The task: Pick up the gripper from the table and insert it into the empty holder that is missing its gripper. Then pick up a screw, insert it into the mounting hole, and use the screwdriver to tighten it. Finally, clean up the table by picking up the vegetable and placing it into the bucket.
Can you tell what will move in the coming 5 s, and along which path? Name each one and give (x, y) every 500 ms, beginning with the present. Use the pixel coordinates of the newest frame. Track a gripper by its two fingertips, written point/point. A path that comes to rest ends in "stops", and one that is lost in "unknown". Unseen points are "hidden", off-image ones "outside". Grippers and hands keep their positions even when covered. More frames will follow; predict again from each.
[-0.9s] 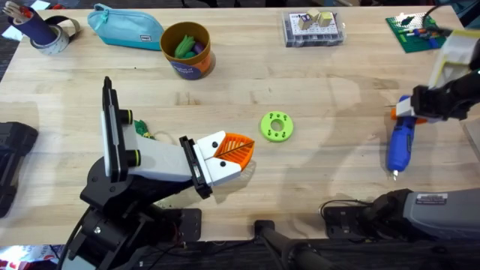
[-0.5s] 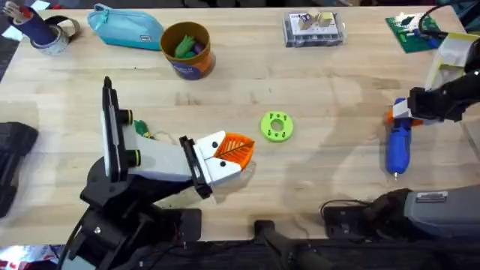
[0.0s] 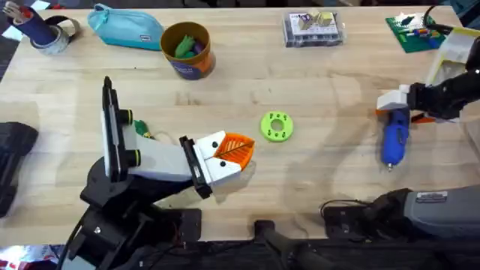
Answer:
blue electric screwdriver: (397, 131) (397, 131) (396, 132) (395, 132) (394, 132) (394, 132) (394, 132) (397, 129) (409, 113) (430, 88) (437, 59)
robot's right gripper: (381, 112)/(410, 119) (380, 114)/(409, 122) (388, 113)/(404, 118) (380, 112)/(402, 117) (378, 113)/(402, 114) (378, 119)/(402, 116) (380, 117)/(400, 115) (386, 116)/(393, 115) (393, 114)/(399, 114) (441, 68)/(449, 69) (477, 18)/outside

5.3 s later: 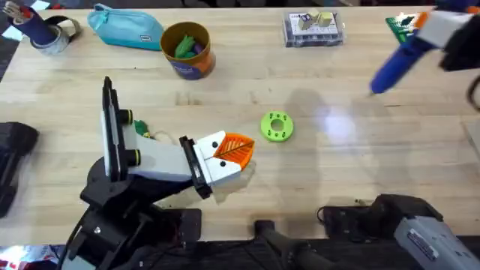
blue electric screwdriver: (415, 46) (334, 42) (293, 37) (261, 41) (237, 49) (228, 56) (226, 57) (225, 60) (223, 63) (223, 64) (221, 55)
robot's right gripper: (430, 13)/(437, 12) (328, 25)/(332, 23) (291, 9)/(294, 5) (251, 22)/(253, 20) (220, 19)/(221, 16) (208, 34)/(209, 31) (207, 37)/(208, 34) (205, 39)/(205, 38) (205, 43)/(206, 41) stops

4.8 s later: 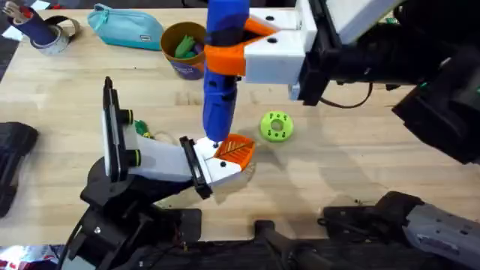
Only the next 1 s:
blue electric screwdriver: (223, 64) (219, 41) (278, 29)
robot's right gripper: (205, 43)/(206, 42) (202, 9)/(202, 7) (269, 5)/(270, 4)

